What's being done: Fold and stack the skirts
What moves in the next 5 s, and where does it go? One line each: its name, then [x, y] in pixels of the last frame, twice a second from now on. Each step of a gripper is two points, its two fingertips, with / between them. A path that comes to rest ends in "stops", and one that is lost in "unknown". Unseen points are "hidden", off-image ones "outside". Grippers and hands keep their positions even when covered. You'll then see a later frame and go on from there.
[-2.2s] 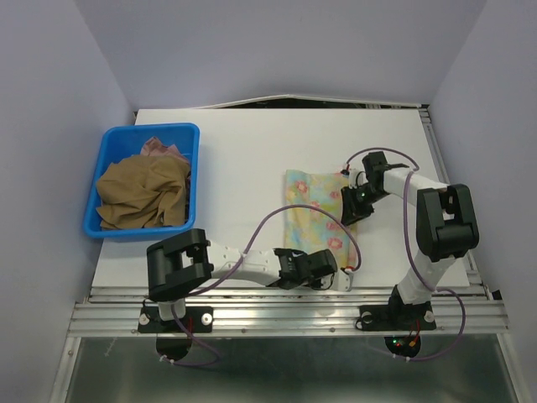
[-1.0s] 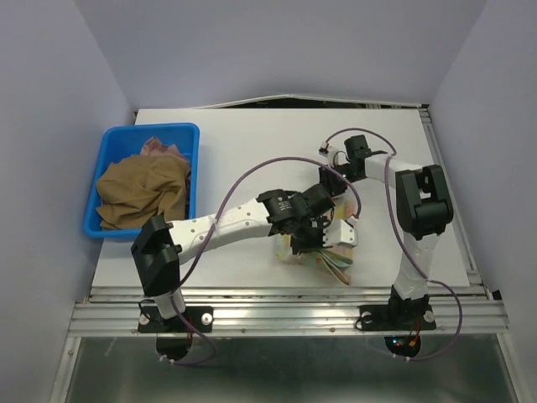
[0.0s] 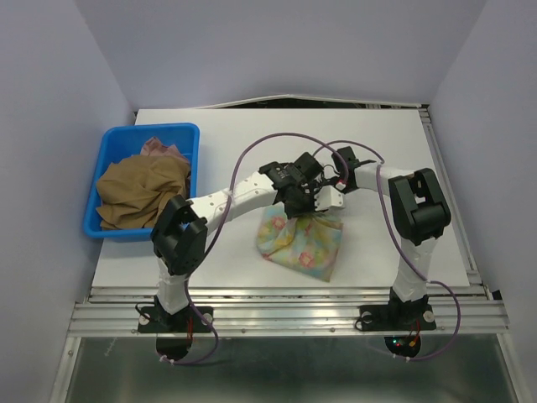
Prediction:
pastel floral skirt: [300, 241] [296, 245] [296, 245] [296, 245] [293, 237] [286, 230] [297, 224] [353, 202] [374, 195] [381, 188] [395, 174]
robot's left gripper: [301, 214]/[301, 215] [297, 195]/[299, 208] [274, 219]/[279, 231] [281, 227]/[282, 228] [275, 219]/[275, 220] [263, 206]/[277, 215] [239, 162]/[261, 176] [229, 164]/[252, 181] [222, 163]/[246, 176] [211, 171]/[235, 181] [191, 170]/[216, 179]
robot's right gripper: [305, 217]/[307, 216] [305, 219]/[307, 217] [306, 212]/[309, 210] [307, 213]/[311, 211] [316, 191]/[321, 187] [306, 213]/[315, 205] [301, 231]/[312, 222] [365, 189]/[380, 174] [359, 181]/[383, 174] [370, 195]/[394, 192] [386, 181]/[409, 178]

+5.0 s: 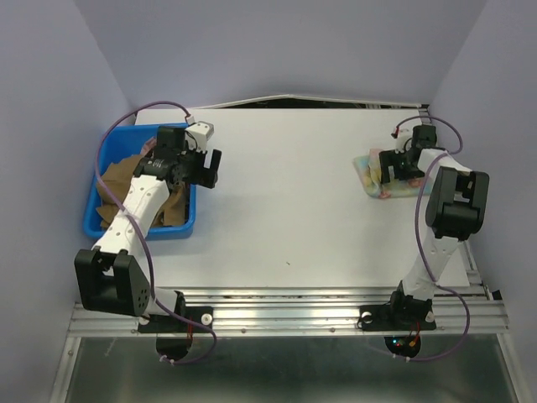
brown pleated skirt: [143, 192] [143, 192] [143, 192] [143, 192] [144, 164] [220, 147] [258, 215] [261, 214] [263, 213] stops
robot's left gripper: [191, 170]/[217, 179] [173, 158]/[200, 164] [131, 159]/[161, 165] [139, 188]/[160, 193] [133, 108]/[133, 108] [224, 114]/[224, 114] [283, 200]/[284, 201] [276, 152]/[287, 163] [242, 215]/[252, 229] [235, 210]/[247, 224] [230, 207]/[243, 220]
robot's right gripper: [386, 182]/[409, 178] [389, 179]/[413, 175] [391, 127]/[417, 122] [341, 168]/[362, 163] [343, 168]/[365, 162] [343, 168]/[365, 162] [344, 201]/[361, 196] [341, 215]/[353, 203] [343, 227]/[337, 205] [322, 239]/[310, 224] [310, 240]/[310, 240]

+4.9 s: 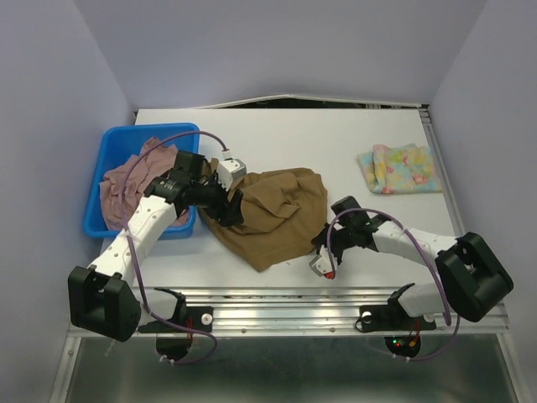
brown pleated skirt: [265, 212] [267, 196] [280, 176] [283, 171] [282, 173] [291, 171] [284, 182] [275, 187] stops
robot's left gripper: [231, 207]/[244, 221] [220, 197]/[234, 215] [239, 198]/[252, 221] [291, 211]/[298, 233] [304, 214]/[310, 234] [300, 205]/[300, 205] [245, 167]/[245, 167] [245, 171]/[245, 171] [245, 165]/[245, 165] stops
robot's right gripper: [311, 243]/[311, 243] [297, 146]/[297, 146] [308, 115]/[308, 115] [313, 126]/[313, 126] [320, 124]/[320, 124] [336, 127]/[336, 127] [345, 150]/[345, 150] [325, 189]/[332, 183] [346, 166]/[359, 157] [336, 200]/[345, 193] [333, 179]/[333, 179]

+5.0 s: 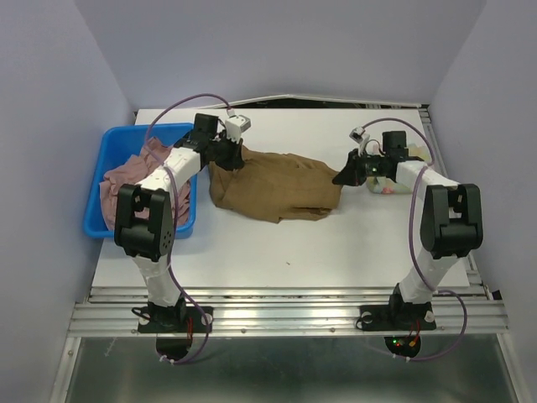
brown pleated skirt: [275, 186] [286, 149] [291, 196] [290, 228] [281, 207] [280, 205] [280, 205] [280, 210] [280, 215] [277, 220] [266, 235]
robot's left gripper: [243, 165]/[243, 165] [230, 124]/[230, 124] [204, 150]/[204, 150] [218, 171]/[218, 171] [222, 129]/[233, 132] [217, 155]/[228, 159] [228, 190]/[237, 195] [249, 167]/[256, 170] [263, 173]/[270, 179] [245, 185]/[253, 190] [255, 186]/[262, 190]
robot's right gripper: [333, 180]/[333, 179] [353, 126]/[353, 126] [389, 129]/[389, 129] [370, 155]/[370, 155] [349, 135]/[368, 131] [339, 159]/[351, 152] [337, 220]/[344, 213] [307, 272]/[309, 264] [315, 194]/[321, 187] [321, 206]/[327, 199] [316, 264]/[318, 255]

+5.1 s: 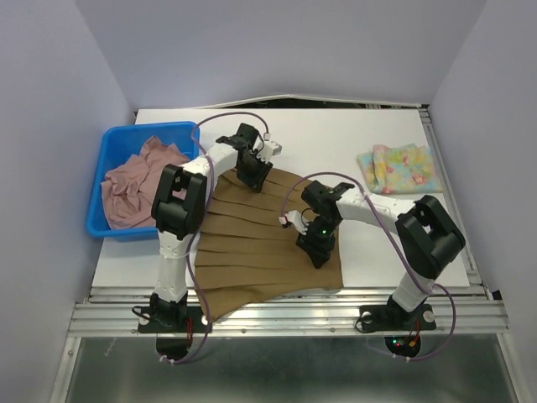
brown pleated skirt: [264, 238] [264, 238] [264, 238] [265, 237] [272, 224] [282, 217] [274, 235] [274, 233] [272, 233] [272, 235] [274, 220]
robot's left gripper: [255, 188]/[261, 192] [247, 151]/[255, 161] [240, 157]/[246, 170] [235, 168]/[238, 176] [240, 156]/[240, 156] [243, 162]/[243, 162] [238, 167]/[242, 176] [247, 138]/[251, 161] [255, 146]/[256, 168] [249, 170]/[248, 179] [242, 144]/[242, 144]
robot's right gripper: [316, 267]/[318, 258] [320, 180]/[329, 168] [321, 194]/[329, 182] [326, 198]/[329, 193] [330, 187]/[330, 186] [336, 176]/[337, 176] [339, 194]/[339, 194] [338, 194]/[338, 194] [336, 194]/[337, 194] [337, 194]/[337, 193] [335, 171]/[335, 171]

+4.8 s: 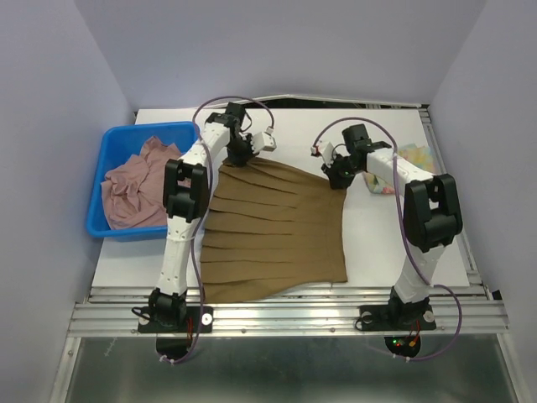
brown pleated skirt: [270, 231] [281, 197] [287, 187] [289, 196] [291, 200] [290, 206] [275, 190] [278, 191] [279, 192] [283, 193] [287, 193]
robot's left gripper: [243, 165]/[243, 165] [242, 111]/[242, 111] [246, 189]/[246, 189] [248, 215]/[248, 215] [253, 209]/[253, 209] [262, 238]/[262, 238] [230, 198]/[236, 207] [226, 192]/[243, 211] [232, 201]/[245, 214] [237, 213]/[242, 217] [240, 165]/[250, 170]
robot's right gripper: [336, 186]/[336, 185] [343, 138]/[343, 138] [349, 186]/[350, 186] [349, 197]/[349, 196] [354, 185]/[355, 184] [355, 205]/[355, 205] [331, 220]/[331, 220] [331, 229]/[332, 225] [324, 211]/[328, 201] [331, 222]/[334, 216] [310, 238]/[316, 232]

